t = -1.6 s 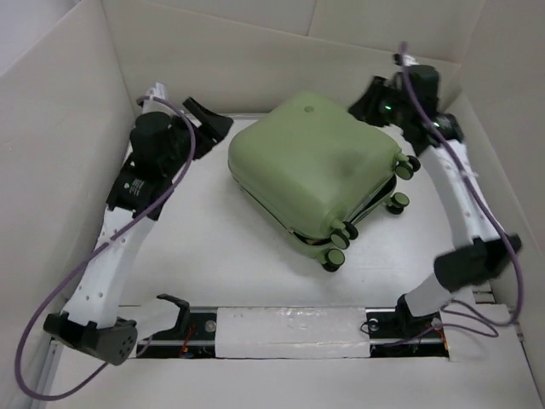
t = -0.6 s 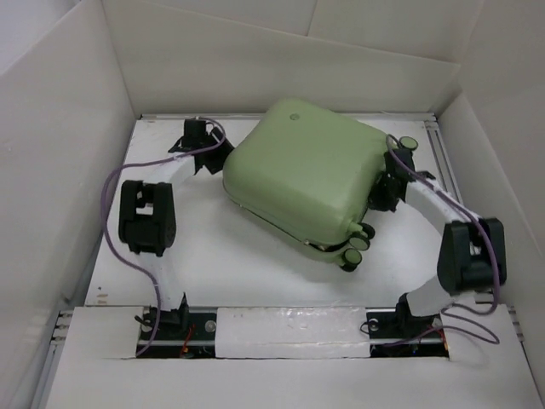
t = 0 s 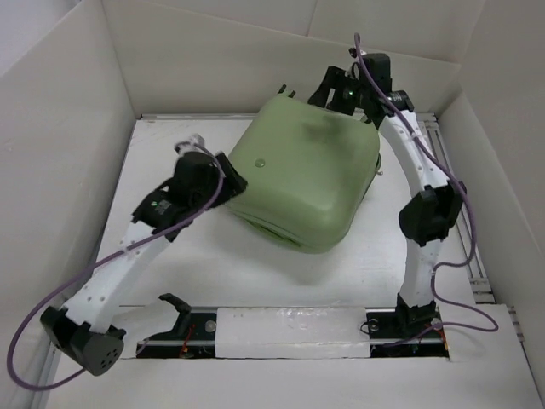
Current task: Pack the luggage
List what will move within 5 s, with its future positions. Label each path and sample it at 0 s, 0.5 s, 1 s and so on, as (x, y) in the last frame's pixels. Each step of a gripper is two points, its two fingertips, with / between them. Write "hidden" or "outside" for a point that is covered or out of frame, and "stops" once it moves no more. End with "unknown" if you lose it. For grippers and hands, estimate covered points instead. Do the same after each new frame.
robot's left gripper: (226, 194)/(246, 183) (216, 196)/(226, 190) (244, 245)/(256, 235) (271, 241)/(284, 233) (257, 244)/(268, 237) (259, 250)/(270, 244) (255, 244)/(268, 237) (259, 239)/(272, 233) (261, 237)/(273, 231) (264, 234)/(275, 229) (267, 234)/(274, 230)
robot's right gripper: (313, 101)/(330, 106) (351, 189)/(351, 189) (351, 234)/(357, 235) (343, 224)/(349, 223) (343, 228)/(351, 227) (344, 229)/(350, 228) (345, 232)/(351, 232) (346, 225)/(356, 225) (345, 224)/(352, 223) (342, 227)/(348, 227) (342, 224)/(342, 224)

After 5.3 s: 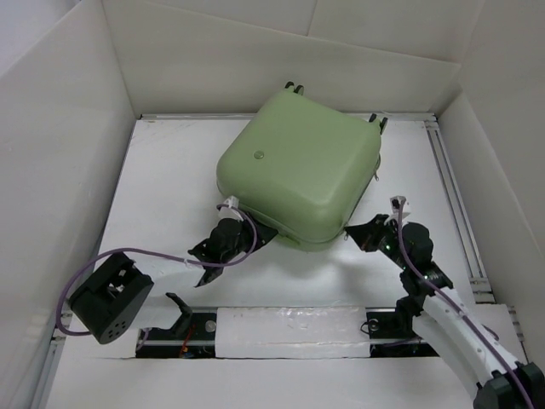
green hard-shell suitcase: (300, 169) (311, 169) (321, 168) (323, 167) (319, 164) (316, 160) (316, 160) (316, 160) (296, 176) (296, 184) (301, 186)
robot's left gripper: (270, 234)/(276, 230) (278, 231)/(284, 228) (279, 227)/(284, 223) (277, 229)/(281, 225) (277, 239)/(280, 238) (280, 239)/(284, 238) (218, 147)/(228, 135) (225, 119)/(234, 106) (233, 157)/(241, 144) (218, 186)/(229, 175) (224, 209)/(239, 203)
robot's right gripper: (345, 229)/(345, 229) (339, 248)/(339, 248) (304, 251)/(304, 251) (280, 232)/(280, 232) (262, 216)/(262, 216) (248, 193)/(260, 190) (360, 188)/(360, 188) (395, 188)/(395, 188) (373, 166)/(373, 166) (330, 120)/(337, 121) (332, 194)/(332, 194)

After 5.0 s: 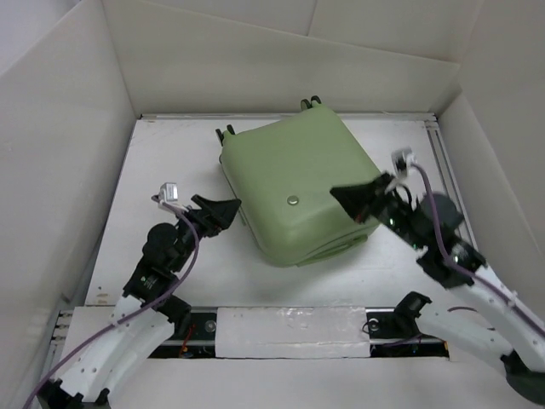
green hard-shell suitcase: (301, 186) (301, 186) (301, 186) (300, 184) (296, 179) (295, 176) stops
robot's left gripper: (225, 205)/(240, 199) (232, 247)/(244, 242) (239, 247)/(247, 244) (244, 251)/(252, 247) (244, 246)/(251, 243) (243, 244)/(250, 242) (242, 238)/(248, 236) (248, 234)/(254, 232) (249, 239)/(255, 237) (247, 230)/(256, 228) (243, 208)/(257, 205)
robot's right gripper: (331, 185)/(331, 185) (337, 237)/(340, 237) (350, 237)/(354, 239) (339, 240)/(345, 242) (332, 230)/(338, 231) (332, 228)/(337, 227) (334, 227)/(334, 227) (301, 244)/(301, 244) (254, 247)/(254, 247) (252, 247)/(252, 247) (269, 273)/(283, 274)

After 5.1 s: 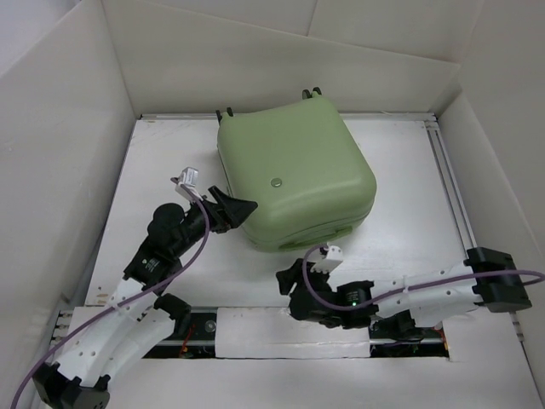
green hard-shell suitcase: (294, 173) (294, 173) (294, 173) (294, 173) (294, 173) (294, 173) (295, 173) (280, 170) (276, 170) (277, 170) (280, 168)
robot's left gripper: (241, 206)/(256, 203) (216, 195)/(237, 187) (213, 184)/(234, 173) (199, 171)/(214, 152) (202, 141)/(218, 120) (215, 124)/(230, 105) (231, 117)/(236, 105) (192, 157)/(196, 142) (185, 170)/(193, 155) (185, 177)/(196, 163) (185, 170)/(194, 159)
robot's right gripper: (278, 271)/(293, 273) (311, 228)/(324, 236) (323, 240)/(333, 246) (322, 246)/(335, 252) (357, 226)/(357, 226) (329, 230)/(341, 235) (327, 232)/(339, 236) (339, 195)/(349, 199) (334, 226)/(340, 226) (321, 236)/(331, 235) (325, 234)/(335, 233)

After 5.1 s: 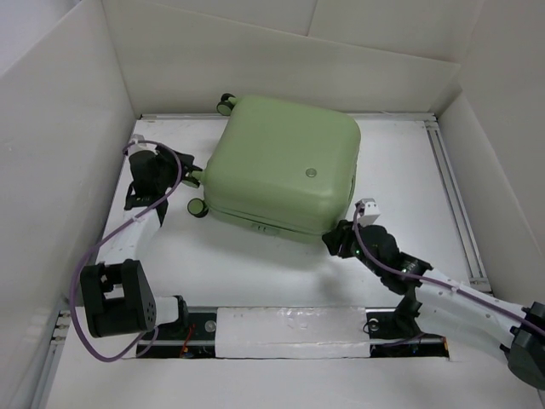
green hard-shell suitcase: (281, 168) (281, 168) (281, 170) (281, 165) (286, 164) (286, 164) (286, 164) (286, 163) (285, 161) (286, 161) (295, 168)
robot's left gripper: (185, 166)/(193, 157) (190, 157)/(192, 153) (188, 156)/(190, 153) (215, 166)/(216, 165) (274, 225)/(276, 224) (284, 257)/(294, 260) (291, 244)/(305, 247) (295, 241)/(304, 242) (295, 237)/(298, 237) (284, 235)/(287, 235) (244, 216)/(246, 215)
robot's right gripper: (323, 235)/(334, 234) (328, 234)/(328, 234) (313, 245)/(313, 245) (282, 247)/(282, 247) (302, 226)/(302, 226) (313, 238)/(317, 238) (334, 228)/(343, 232) (340, 209)/(348, 213) (336, 210)/(343, 214) (338, 210)/(343, 213) (350, 220)/(354, 223)

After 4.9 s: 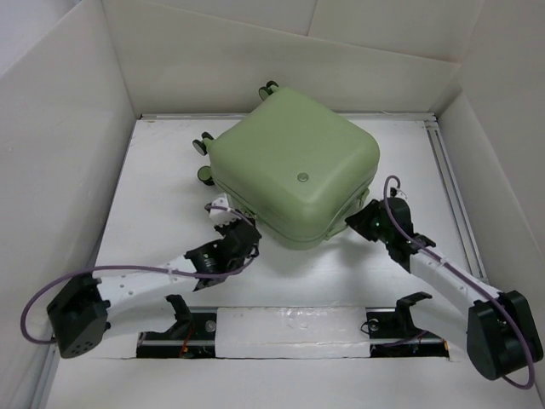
green hard-shell suitcase: (292, 166) (309, 176) (312, 177) (312, 177) (312, 176) (312, 174) (313, 175) (314, 174) (316, 173) (315, 172) (307, 170)
robot's left gripper: (248, 218)/(251, 217) (212, 200)/(214, 198) (271, 255)/(283, 259) (281, 231)/(292, 234) (288, 230)/(291, 231) (228, 201)/(230, 200) (241, 202)/(243, 201) (257, 220)/(267, 220) (264, 211)/(267, 211) (239, 197)/(241, 196) (222, 169)/(224, 168)
robot's right gripper: (349, 219)/(354, 223) (372, 227)/(374, 229) (371, 224)/(374, 226) (371, 224)/(374, 226) (372, 222)/(375, 224) (373, 225)/(375, 226) (375, 225)/(377, 226) (375, 225)/(377, 226) (375, 225)/(377, 226) (375, 226)/(377, 227) (383, 223)/(383, 223)

